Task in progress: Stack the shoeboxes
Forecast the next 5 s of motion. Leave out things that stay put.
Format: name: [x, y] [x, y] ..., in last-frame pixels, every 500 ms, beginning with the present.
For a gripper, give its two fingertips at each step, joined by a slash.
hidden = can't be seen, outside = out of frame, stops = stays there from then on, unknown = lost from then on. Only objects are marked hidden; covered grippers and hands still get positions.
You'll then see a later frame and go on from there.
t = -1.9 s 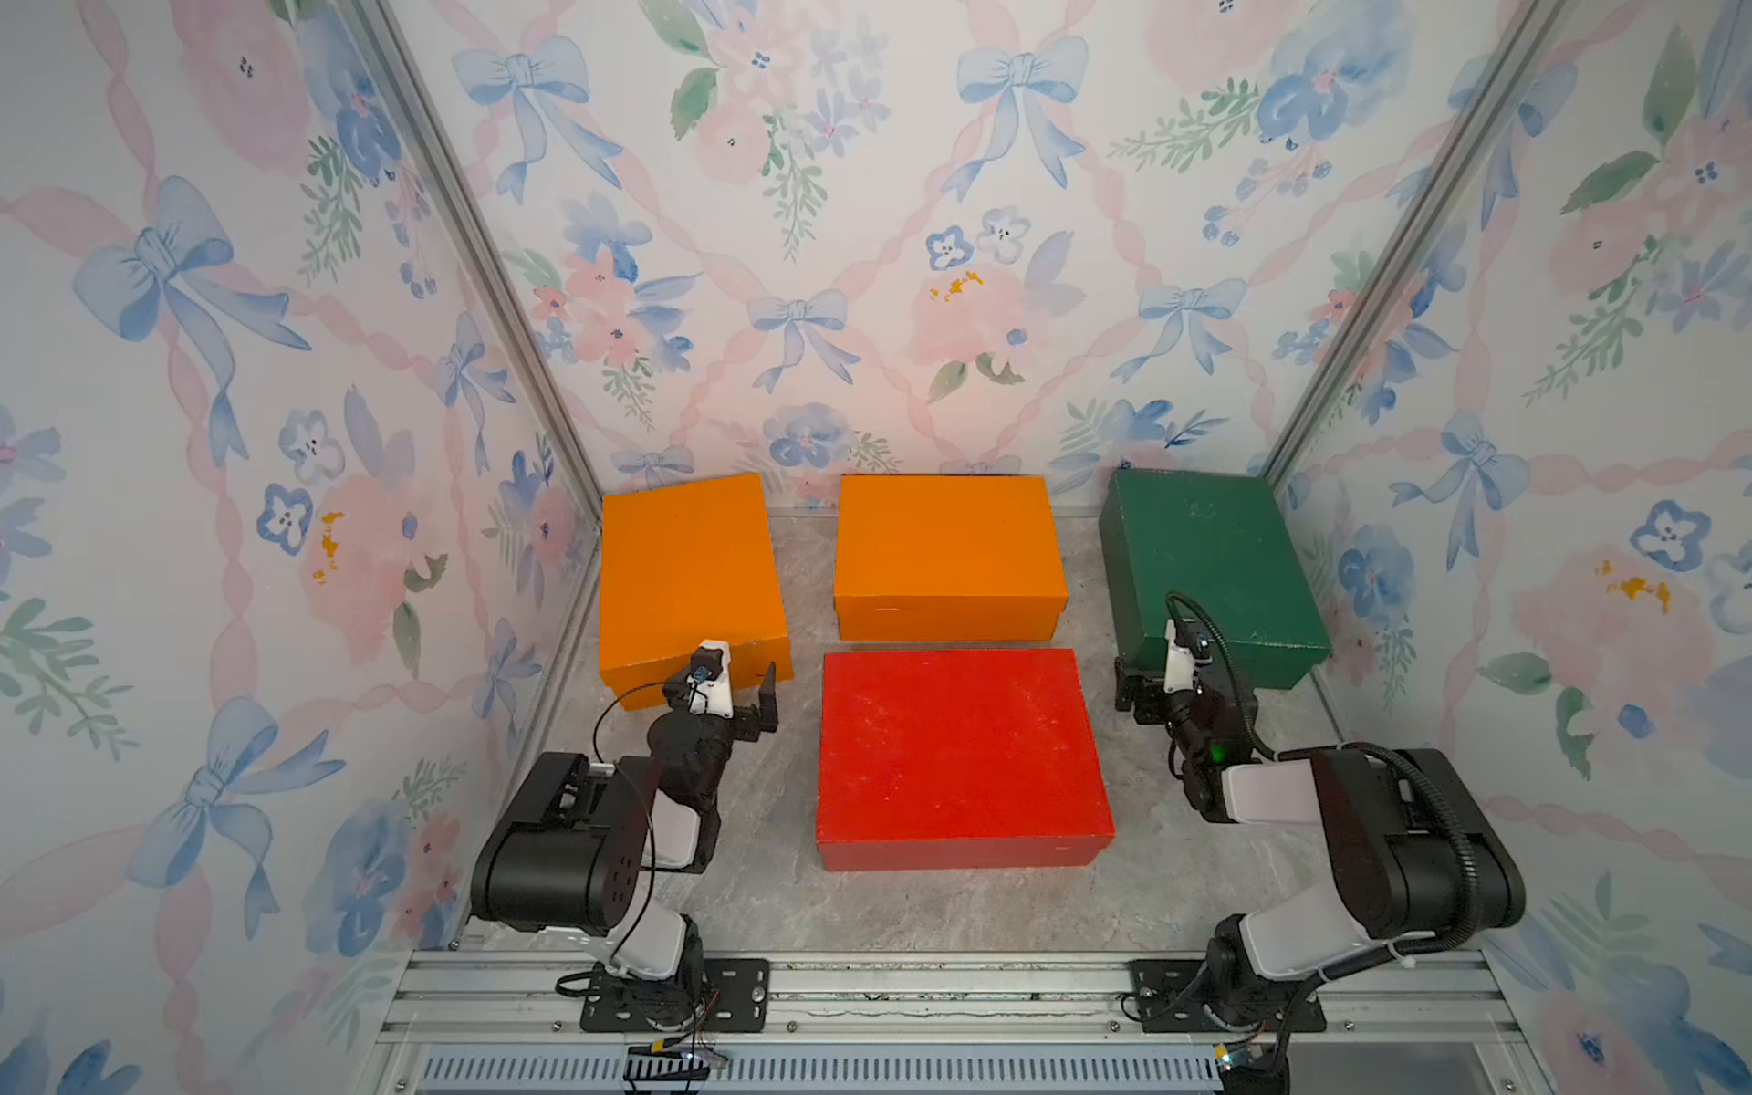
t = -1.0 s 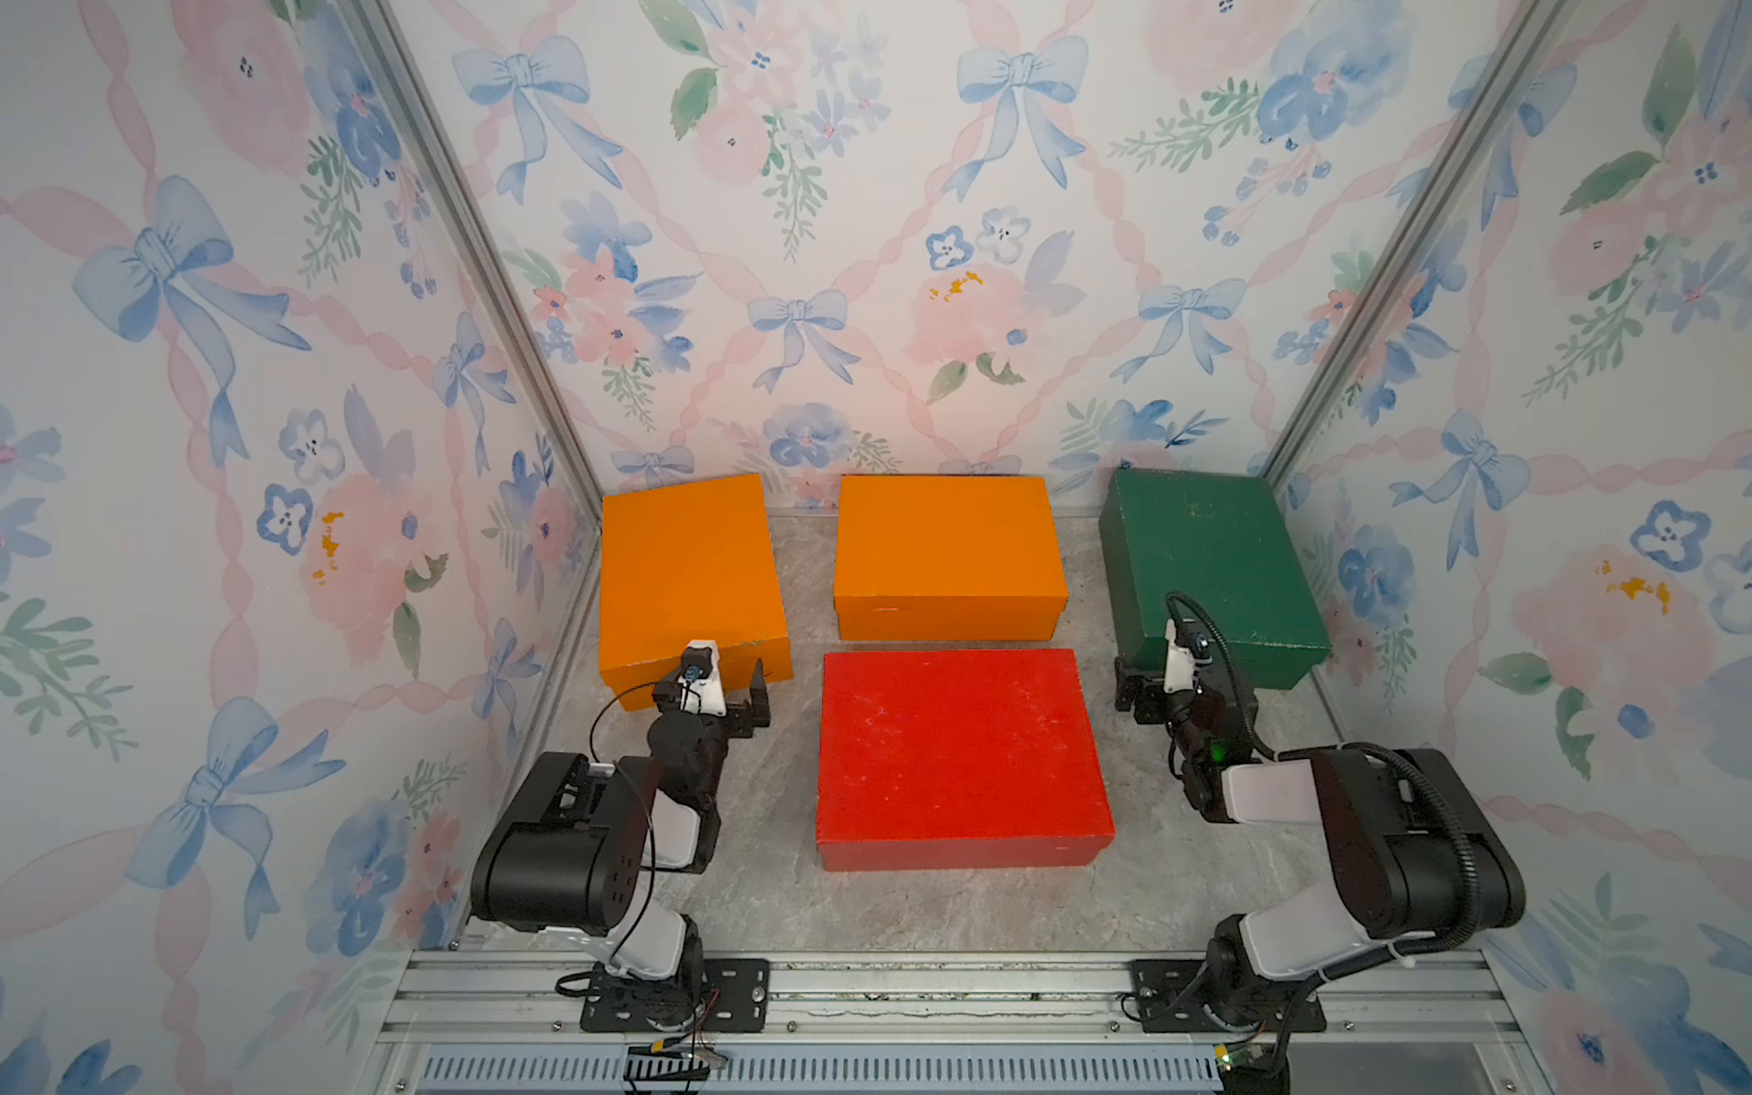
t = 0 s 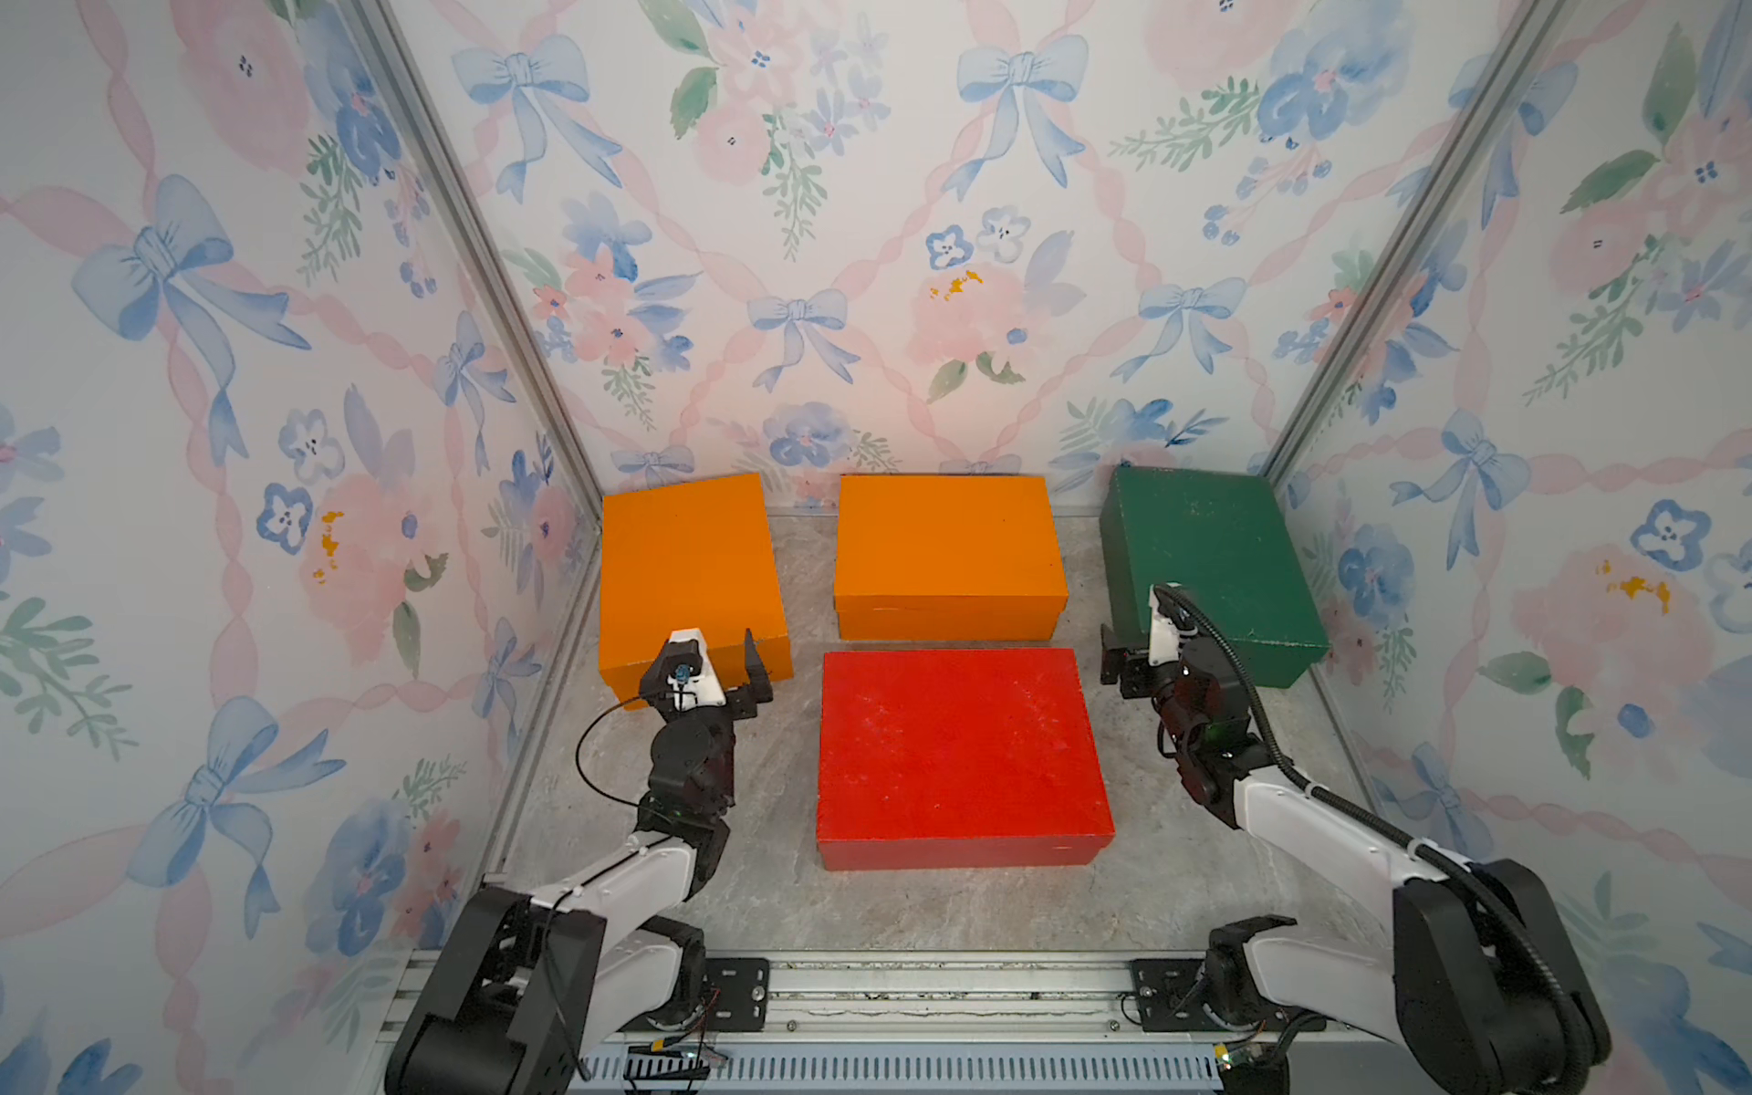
robot's left gripper: [672, 642]/[749, 633] [721, 610]/[796, 602] [761, 636]/[831, 626] [785, 684]/[850, 673] [801, 726]/[864, 716] [805, 739]/[867, 729] [814, 746]/[875, 736] [825, 750]/[880, 740] [829, 749]/[879, 739] stops
robot's right gripper: [1106, 628]/[1177, 623] [1118, 605]/[1181, 626] [1099, 645]/[1162, 662] [1077, 673]/[1139, 682] [1053, 705]/[1112, 714] [1039, 732]/[1094, 739] stops

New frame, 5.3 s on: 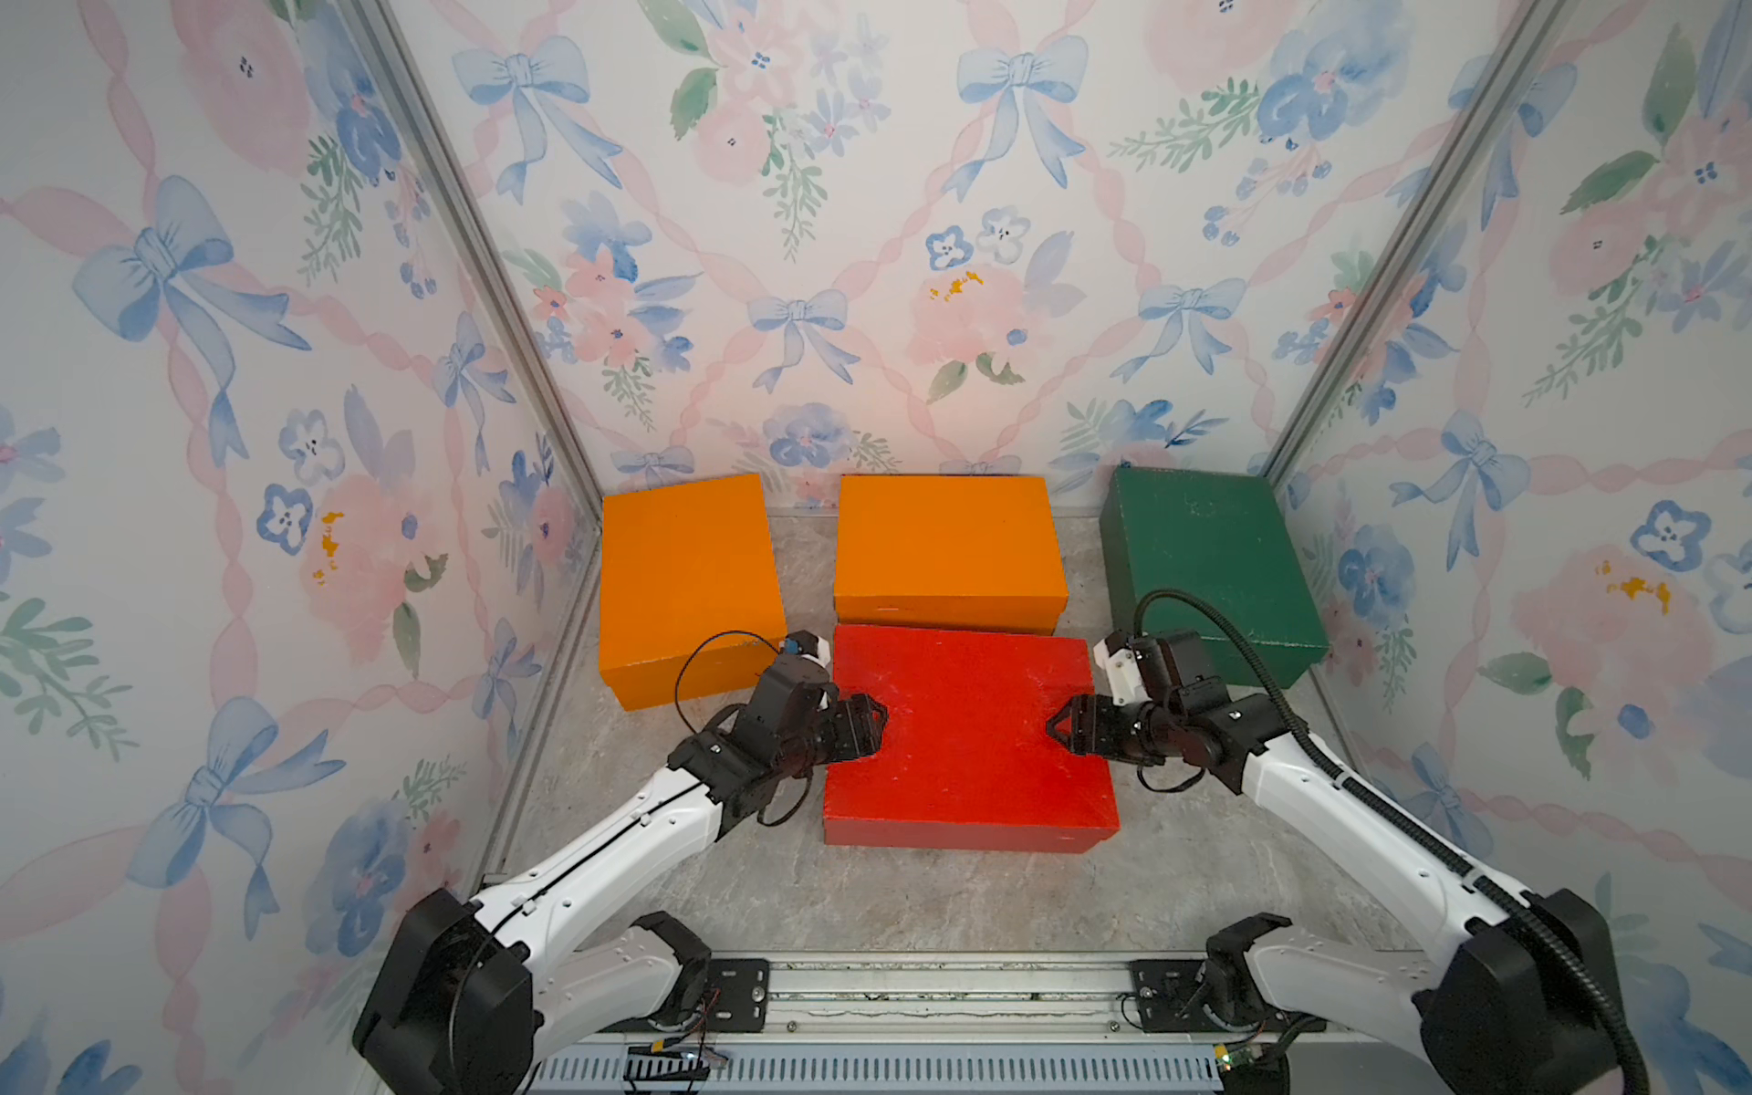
red shoebox: [966, 739] [969, 731] [971, 714] [977, 693] [980, 672] [985, 650] [985, 633] [984, 614] [983, 593] [978, 571] [972, 554]
robot's left gripper: [837, 723]/[886, 713] [838, 713]/[886, 704] [840, 697]/[887, 687] [844, 677]/[891, 666] [846, 653]/[894, 641] [851, 632]/[900, 619] [853, 616]/[901, 603] [850, 603]/[898, 589] [852, 578]/[899, 564] [850, 558]/[896, 544] [847, 542]/[892, 528]
robot's right gripper: [1047, 728]/[1088, 736] [1049, 725]/[1091, 733] [1053, 706]/[1095, 714] [1058, 683]/[1102, 690] [1059, 657]/[1104, 664] [1063, 635]/[1109, 643] [1063, 616]/[1107, 625] [1059, 597]/[1103, 608] [1060, 571]/[1104, 582] [1056, 550]/[1097, 562] [1048, 532]/[1087, 545]

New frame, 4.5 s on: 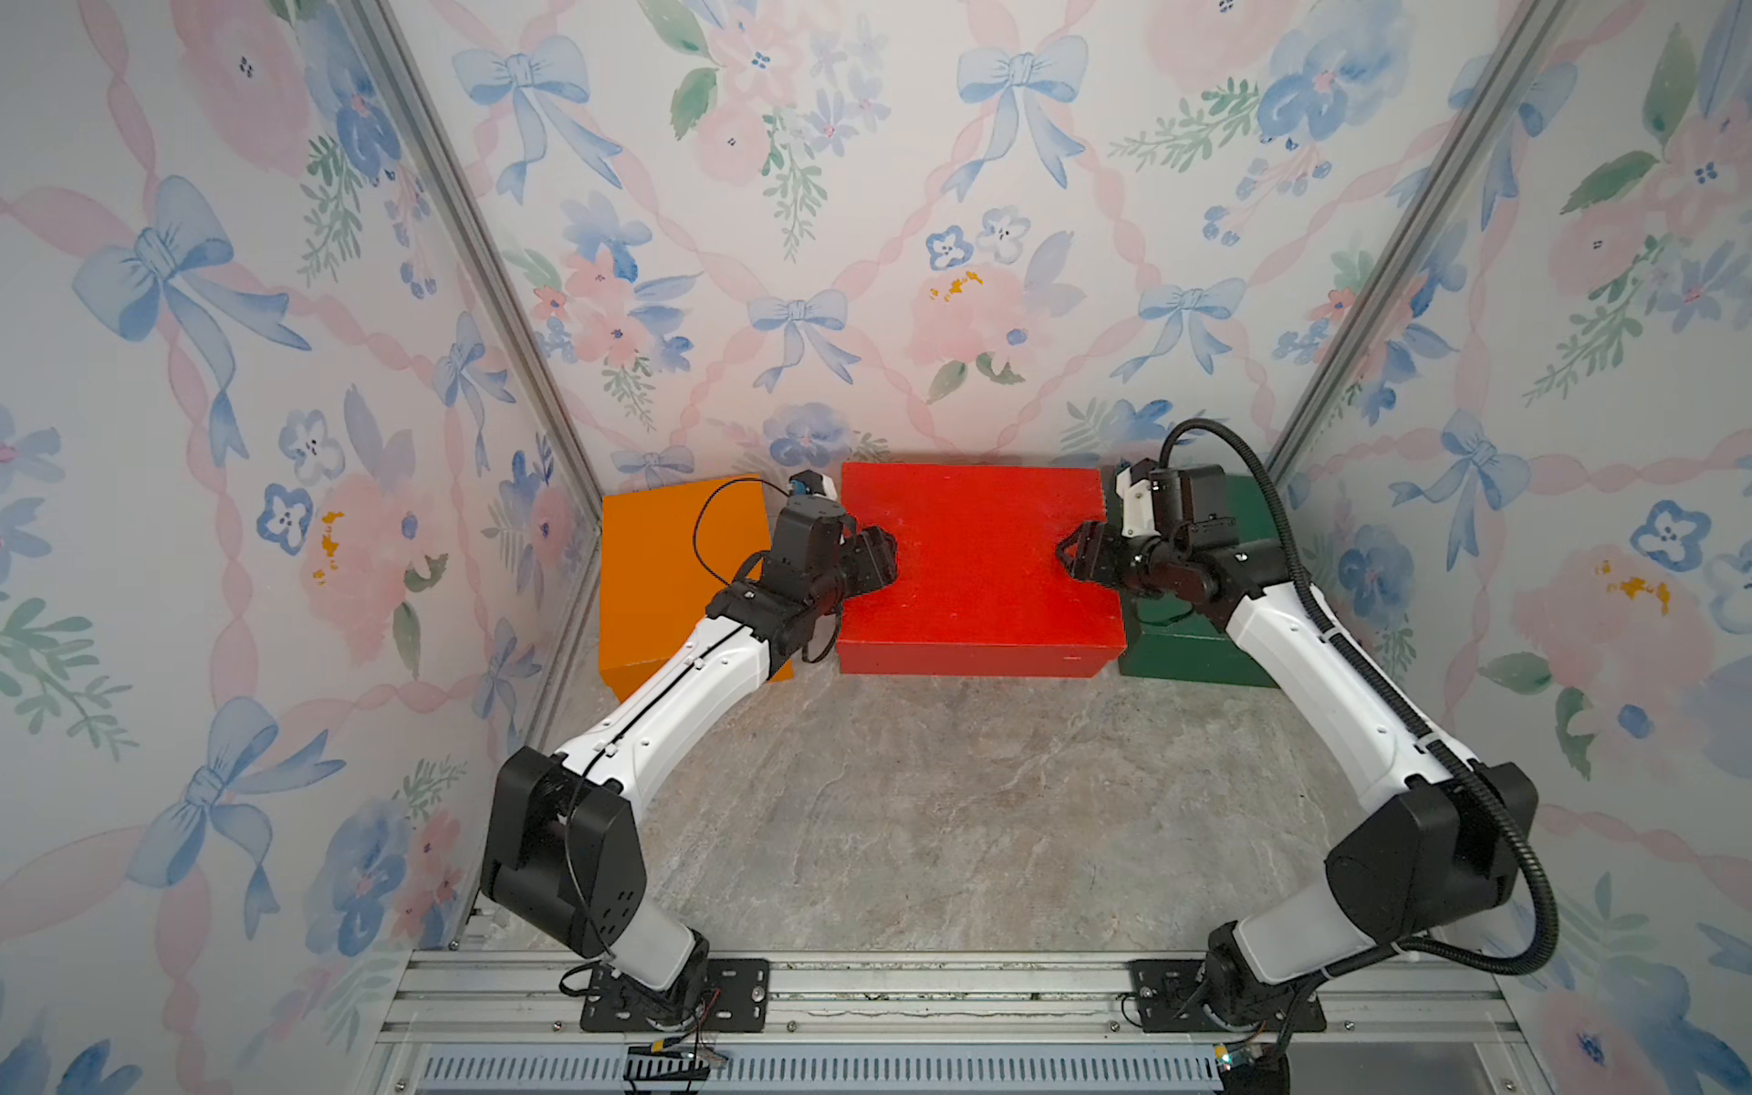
red shoebox: [977, 569] [972, 553] [969, 532] [966, 508] [961, 496] [957, 489] [954, 489] [954, 493] stops
robot's left gripper: [850, 558]/[896, 543] [847, 541]/[891, 526] [844, 520]/[888, 505] [846, 498]/[887, 482] [845, 484]/[883, 467] [847, 478]/[884, 461] [838, 478]/[878, 459] stops
robot's right gripper: [1055, 549]/[1096, 562] [1048, 530]/[1087, 544] [1041, 512]/[1079, 527] [1043, 483]/[1080, 499] [1036, 465]/[1071, 482] [1037, 461]/[1070, 479] [1032, 455]/[1062, 475] [1040, 449]/[1067, 471] [1037, 459]/[1063, 485] stops

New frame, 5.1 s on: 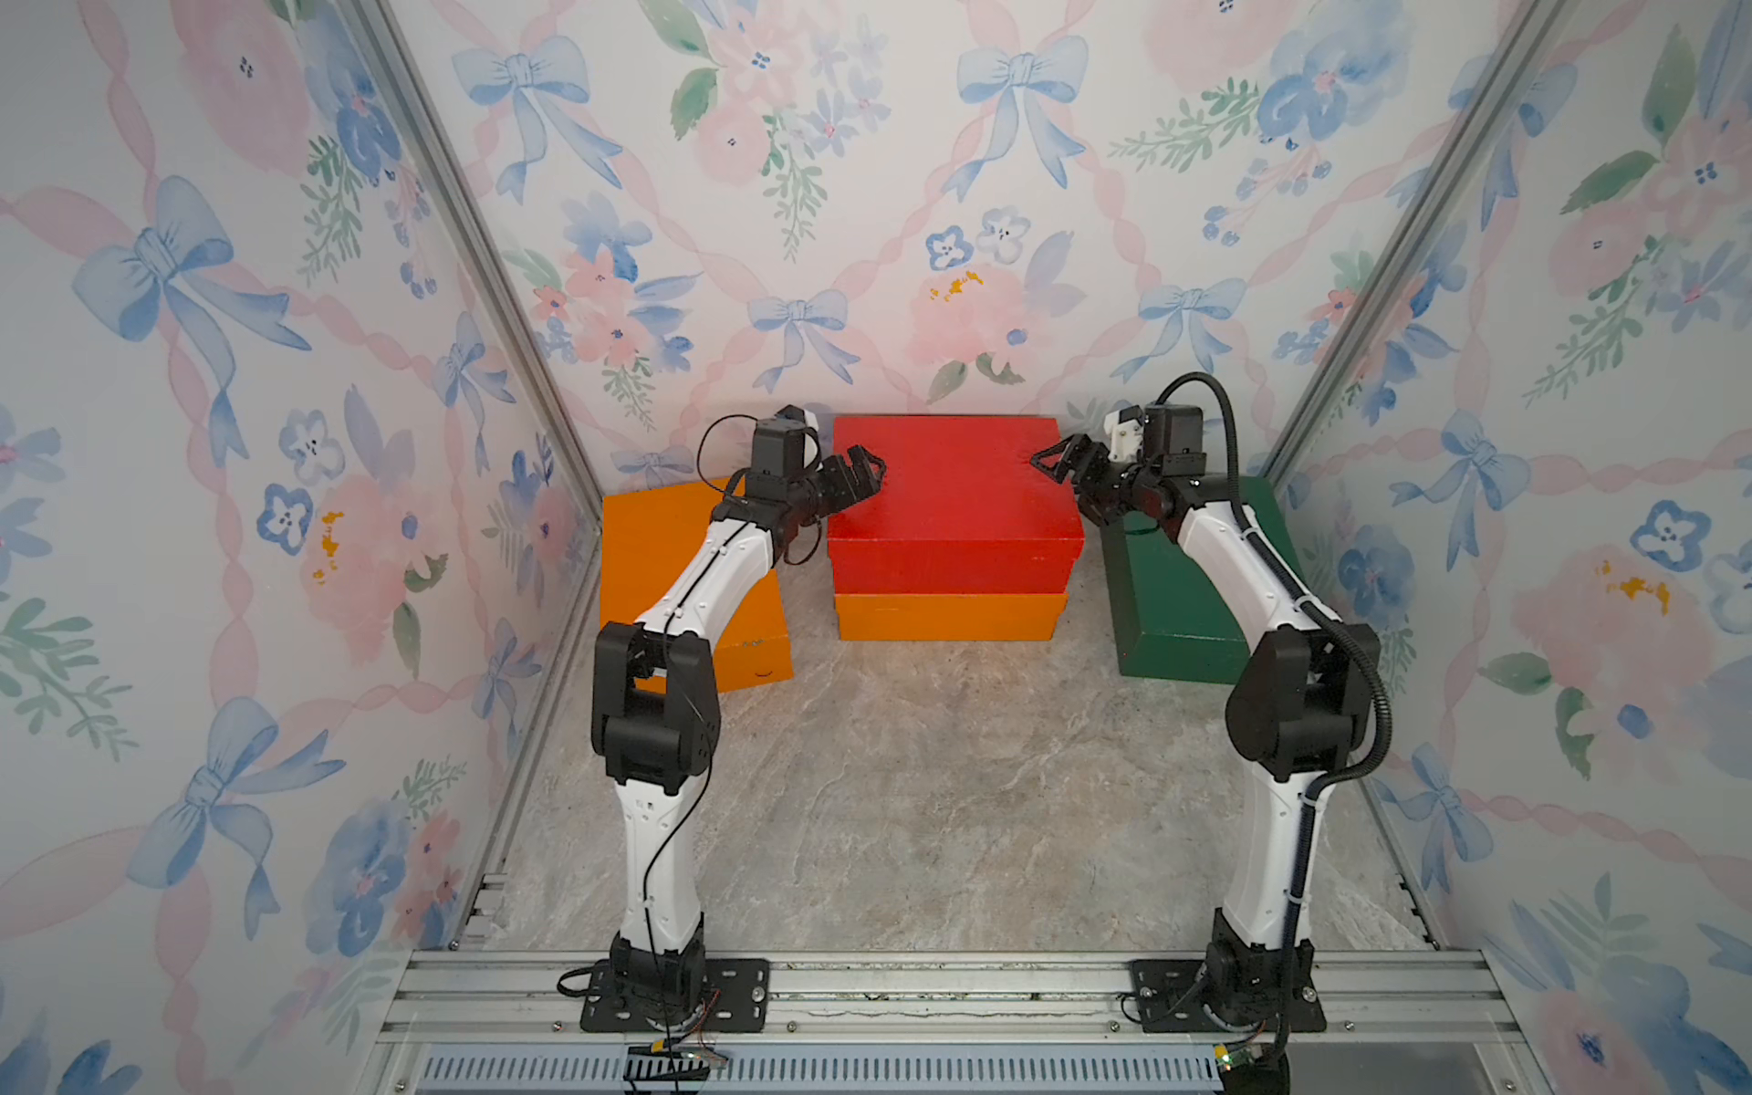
robot's left gripper: [835, 489]/[883, 464] [822, 484]/[869, 458] [803, 485]/[851, 458] [755, 514]/[807, 484] [716, 585]/[772, 552] [702, 627]/[759, 592] [701, 633]/[758, 598] [704, 634]/[760, 601] [724, 639]/[781, 609] [743, 638]/[801, 609] [746, 643]/[803, 613]
robot's right gripper: [1033, 459]/[1062, 492] [1044, 453]/[1076, 492] [1057, 457]/[1089, 496] [1088, 447]/[1126, 484] [1087, 477]/[1132, 506] [1057, 524]/[1107, 546] [1057, 532]/[1108, 553] [1063, 536]/[1115, 556] [1065, 543]/[1117, 564] stops

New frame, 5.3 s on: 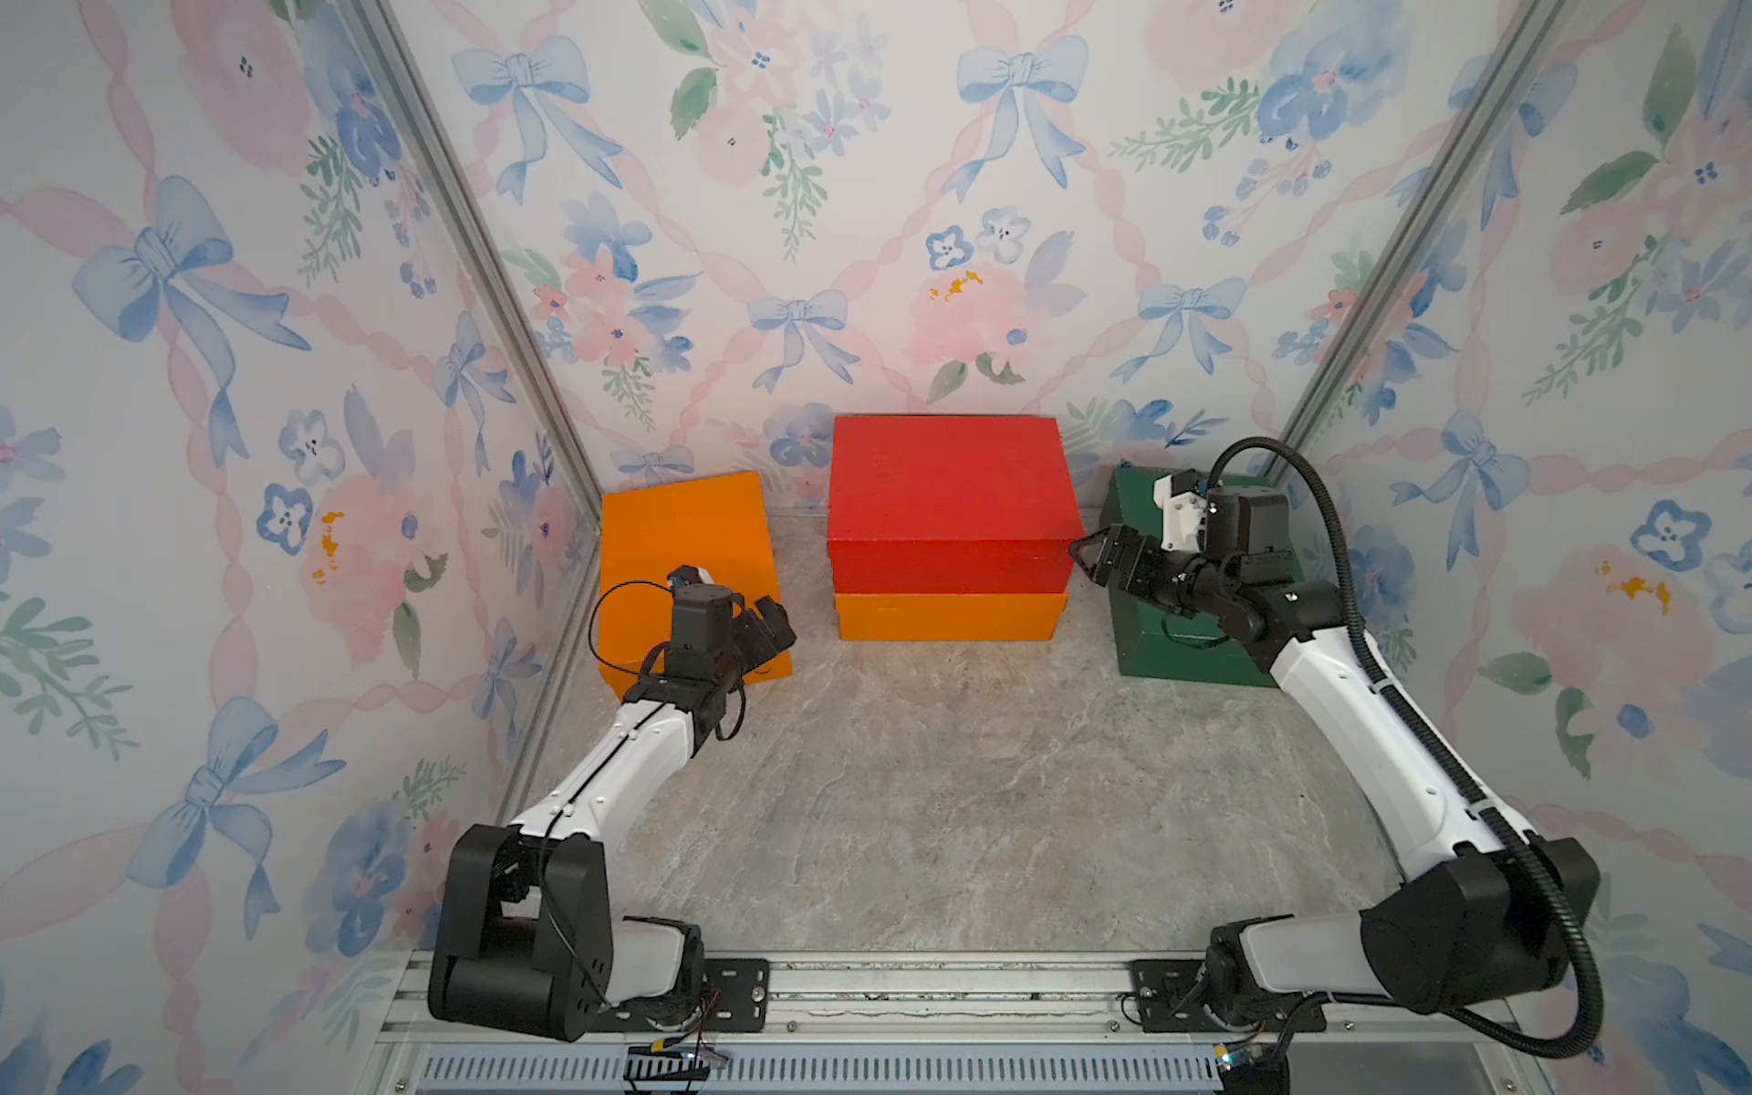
robot's left gripper: [727, 645]/[782, 611] [702, 607]/[757, 571] [696, 632]/[750, 596] [729, 631]/[785, 600] [730, 638]/[786, 606] [697, 619]/[753, 588] [697, 637]/[749, 605] [751, 639]/[800, 611] [646, 639]/[699, 596] [574, 688]/[621, 631] [585, 710]/[627, 654]
robot's right gripper: [1076, 547]/[1128, 569] [1078, 549]/[1130, 572] [1079, 551]/[1130, 574] [1096, 553]/[1147, 578] [1102, 558]/[1152, 582] [1100, 556]/[1148, 580] [1101, 557]/[1150, 580] [1110, 553]/[1159, 575] [957, 635]/[1014, 614] [827, 697]/[882, 670] [777, 665]/[831, 655]

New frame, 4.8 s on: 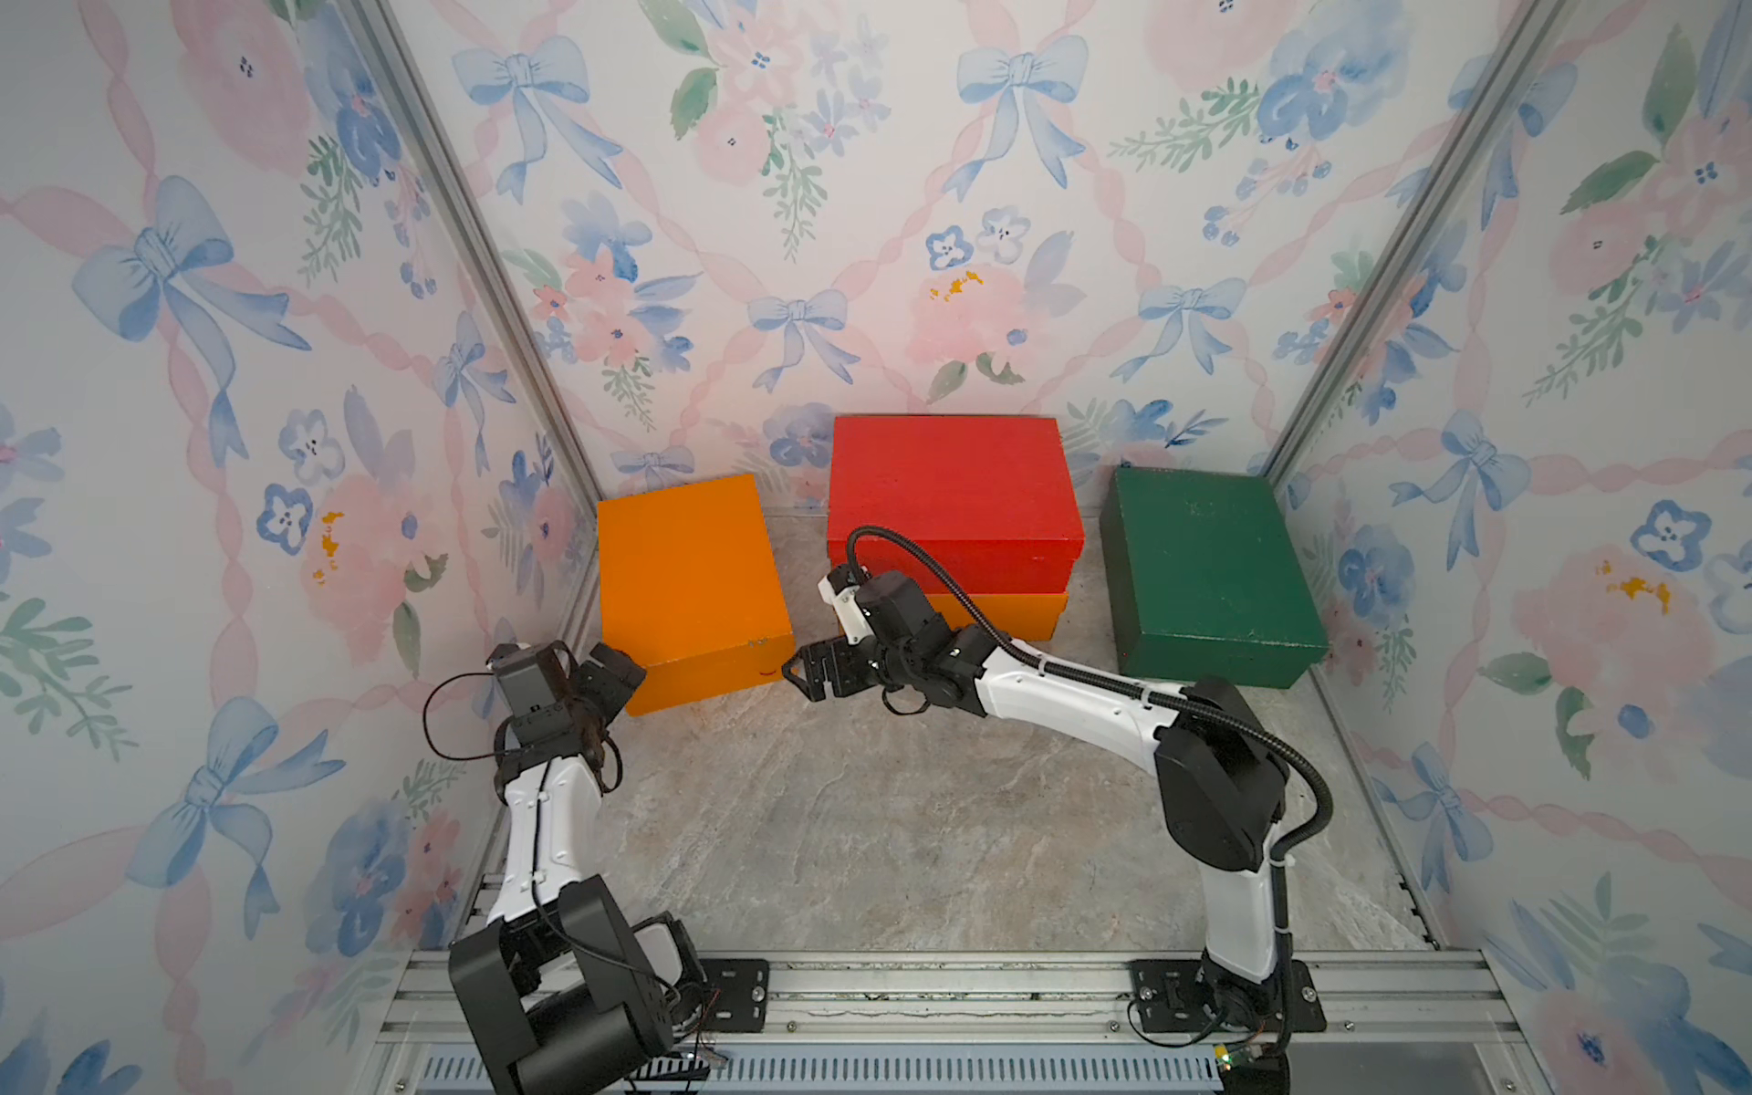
orange shoebox: [693, 591] [693, 591] [693, 591] [693, 591] [693, 591] [704, 607] [726, 625] [751, 644] [768, 658] [780, 668] [780, 668]
robot's left gripper: [581, 714]/[623, 657] [585, 695]/[627, 642] [592, 683]/[629, 635] [599, 673]/[632, 632] [604, 673]/[628, 643] [621, 693]/[645, 666] [653, 714]/[679, 688] [701, 752]/[730, 725] [713, 757]/[766, 714] [713, 665]/[779, 627] [669, 516]/[727, 481]
robot's right gripper: [786, 669]/[840, 652] [771, 652]/[825, 646] [755, 633]/[807, 631] [750, 626]/[792, 625] [752, 629]/[786, 629] [768, 639]/[802, 638] [795, 649]/[831, 647] [833, 664]/[875, 661] [844, 690]/[905, 679] [878, 673]/[944, 658] [937, 713]/[1003, 701]

